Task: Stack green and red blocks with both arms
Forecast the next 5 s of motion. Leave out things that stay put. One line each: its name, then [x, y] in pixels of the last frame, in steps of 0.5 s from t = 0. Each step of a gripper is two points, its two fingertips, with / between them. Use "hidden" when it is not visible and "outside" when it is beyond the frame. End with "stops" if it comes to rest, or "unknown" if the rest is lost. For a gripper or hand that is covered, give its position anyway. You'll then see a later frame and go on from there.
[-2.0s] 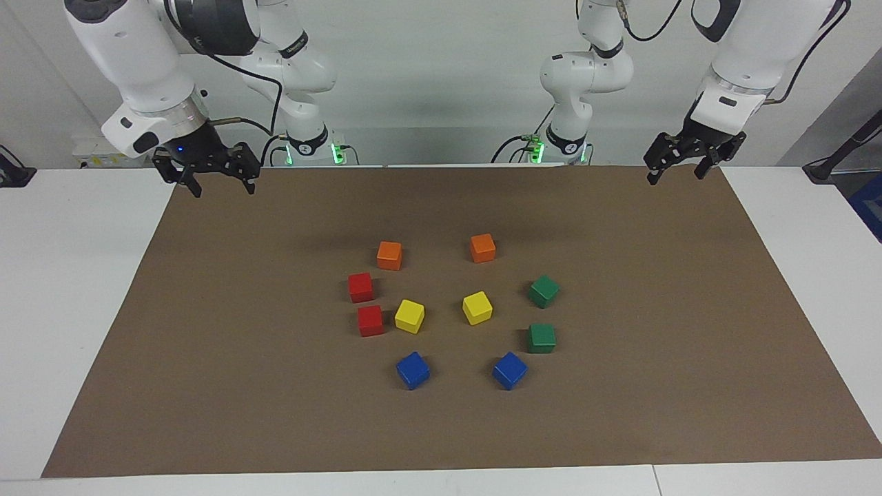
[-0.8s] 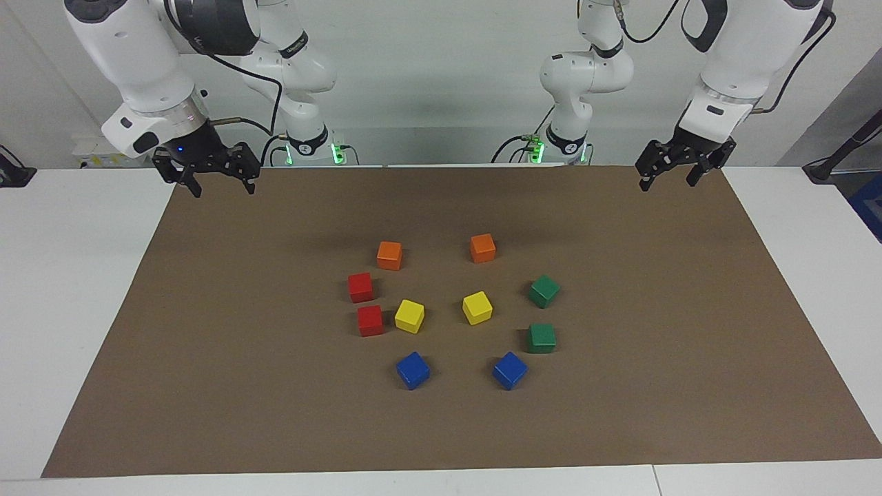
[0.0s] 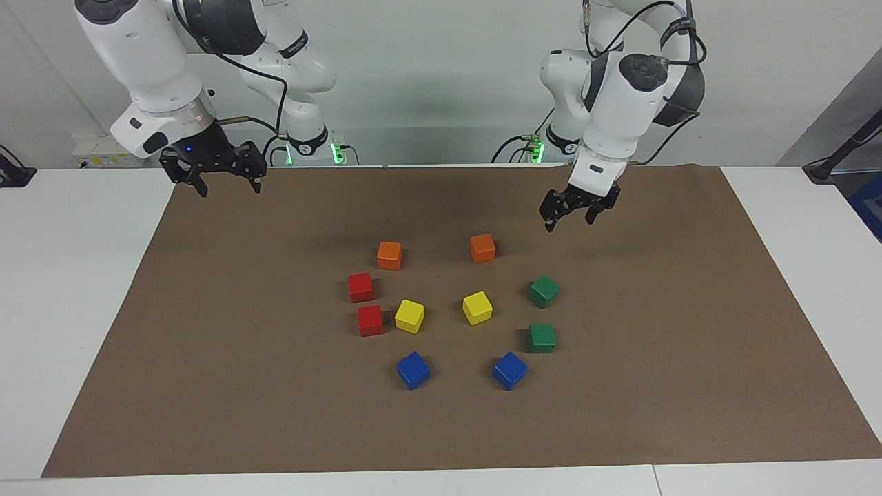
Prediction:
red block: [361, 287] [361, 287] [361, 287] [361, 287] [361, 287] [361, 287] [360, 287] [320, 294] [246, 303] [233, 306] [242, 307]
green block: [544, 291] [544, 291] [544, 291] [544, 291] [549, 290] [563, 288] [618, 278] [684, 268] [702, 269] [693, 273] [686, 276]
robot's left gripper: [552, 229]/[588, 222] [544, 255]/[567, 235] [538, 280]/[559, 257] [534, 303]/[554, 280] [534, 304]/[551, 285] [538, 302]/[551, 289] [611, 280]/[628, 271] [674, 269]/[693, 263] [691, 270]/[710, 266] [680, 275]/[699, 272] [675, 279]/[694, 276]
robot's right gripper: [207, 193]/[256, 189] [238, 200]/[286, 196] [272, 210]/[318, 207] [312, 245]/[355, 240] [326, 264]/[366, 258] [331, 276]/[369, 271] [337, 288]/[373, 286] [332, 289]/[355, 288] [217, 303]/[243, 301] [223, 306]/[247, 305] [233, 306]/[256, 304]

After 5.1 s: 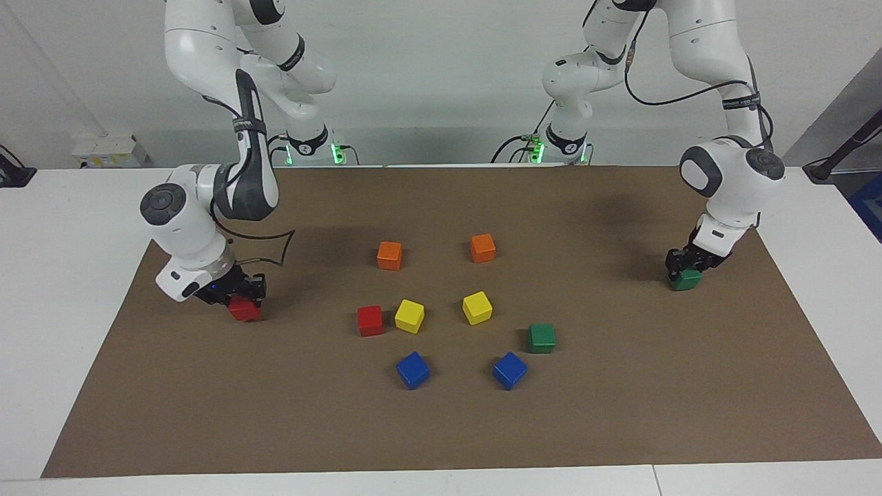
red block: [369, 320] [369, 320] [369, 320] [369, 320] [369, 320] [369, 320] [369, 320] [369, 320] [369, 320] [356, 319] [292, 306]
robot's left gripper: [674, 279]/[693, 277] [673, 280]/[693, 278] [673, 275]/[709, 274] [670, 273]/[709, 271] [593, 287]/[633, 288] [527, 311]/[566, 314] [523, 325]/[562, 328] [529, 336]/[568, 337] [530, 344]/[568, 344] [537, 348]/[559, 347] [538, 347]/[560, 345]
robot's right gripper: [234, 307]/[257, 305] [238, 309]/[260, 306] [231, 308]/[266, 304] [231, 286]/[277, 282] [318, 292]/[363, 294] [351, 327]/[394, 327] [350, 329]/[392, 328] [344, 327]/[385, 325] [347, 326]/[387, 323] [350, 324]/[378, 323] [283, 310]/[308, 308]

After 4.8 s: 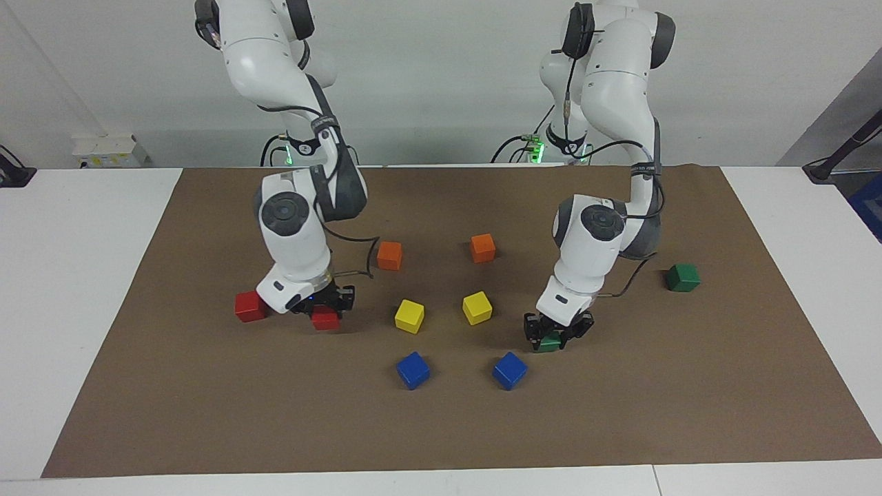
red block: [324, 316] [244, 292] [221, 286] [226, 289] [232, 291] [237, 292] stops
green block: [547, 338] [579, 322] [665, 289] [721, 271] [717, 269] [705, 269] [700, 269] stops
robot's left gripper: [537, 348]/[559, 347] [567, 334]/[590, 331] [663, 296]/[688, 294] [728, 274]/[751, 274] [710, 275]/[732, 275] [696, 275]/[718, 275] [692, 275]/[713, 275] [689, 276]/[710, 276] [688, 276]/[710, 278] [681, 273]/[716, 275] [684, 270]/[723, 273]
robot's right gripper: [315, 318]/[339, 316] [220, 287]/[246, 284] [210, 286]/[235, 284] [219, 293]/[244, 288] [226, 293]/[250, 289] [228, 295]/[252, 291] [228, 296]/[252, 292] [230, 295]/[254, 291] [230, 296]/[254, 292] [230, 296]/[254, 292] [218, 297]/[259, 291]

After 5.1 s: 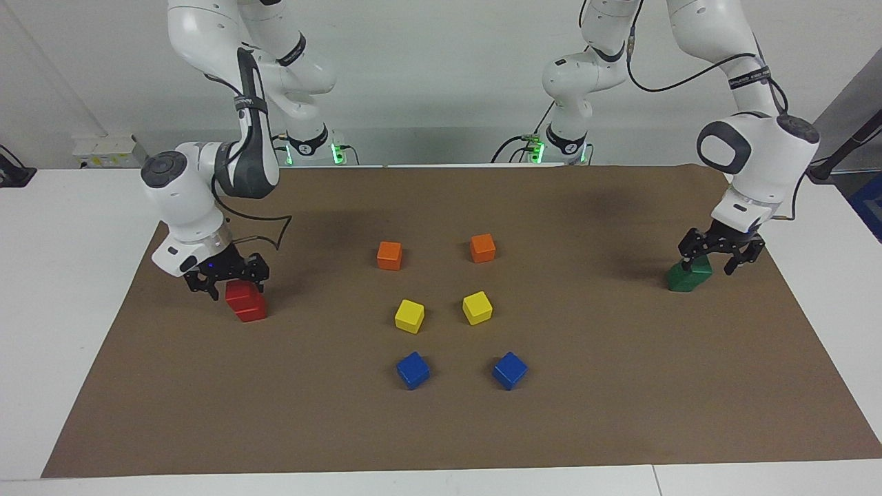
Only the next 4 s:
robot's left gripper: [689, 268]/[729, 272] [705, 260]/[748, 265] [690, 246]/[733, 246] [671, 213]/[713, 212] [684, 197]/[730, 193] stops
robot's right gripper: [218, 297]/[259, 290] [215, 296]/[257, 289] [198, 259]/[244, 254] [195, 198]/[245, 193] stops

